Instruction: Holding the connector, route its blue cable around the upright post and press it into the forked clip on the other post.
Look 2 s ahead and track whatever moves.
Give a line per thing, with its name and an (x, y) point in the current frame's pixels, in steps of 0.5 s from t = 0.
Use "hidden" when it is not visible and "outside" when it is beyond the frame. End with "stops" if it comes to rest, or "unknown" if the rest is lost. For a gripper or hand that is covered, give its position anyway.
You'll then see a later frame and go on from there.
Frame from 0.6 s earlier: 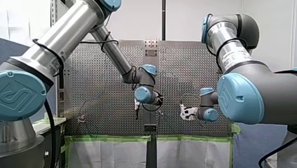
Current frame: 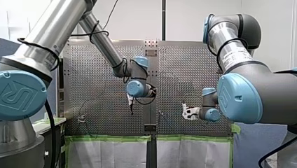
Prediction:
thin blue cable with connector: (155, 102) (151, 100) (148, 98) (144, 96) (142, 97)
robot's left gripper: (154, 92) (148, 89) (142, 83) (137, 76) (131, 81)
robot's right gripper: (188, 111) (189, 111) (189, 111) (194, 111) (196, 106)

